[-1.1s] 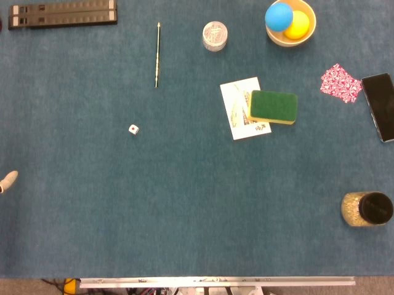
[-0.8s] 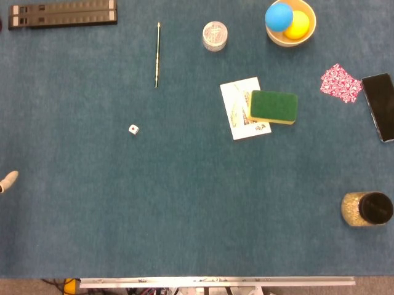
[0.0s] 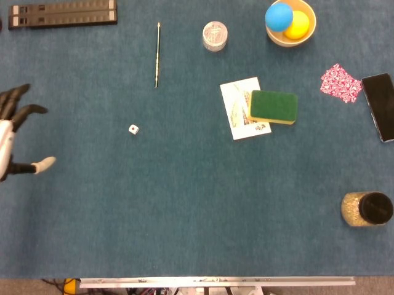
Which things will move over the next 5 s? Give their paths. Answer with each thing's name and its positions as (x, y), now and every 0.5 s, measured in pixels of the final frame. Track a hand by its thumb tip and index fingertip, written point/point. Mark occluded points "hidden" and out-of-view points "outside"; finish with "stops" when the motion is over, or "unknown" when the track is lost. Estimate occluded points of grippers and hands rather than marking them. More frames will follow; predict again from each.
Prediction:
small white die: (134, 130) (134, 130) (134, 130) (134, 130) (133, 133) (128, 146) (127, 148) (127, 148) (127, 148) (127, 150) (126, 154)
five-fingered robot hand: (54, 159)/(46, 111) (110, 151)/(102, 113) (132, 134)/(122, 116) (145, 139)/(135, 122) (148, 142)/(137, 128) (143, 146)/(128, 141) (138, 149)/(123, 142) (138, 147)/(125, 137) (139, 150)/(126, 142) (139, 153)/(126, 144) (137, 159)/(124, 149)

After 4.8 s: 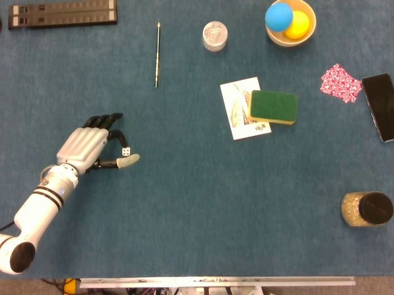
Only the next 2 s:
five-fingered robot hand: (138, 157)/(125, 147) (135, 162)/(123, 152) (127, 147)/(113, 133) (71, 137)/(50, 99) (27, 152)/(0, 111)

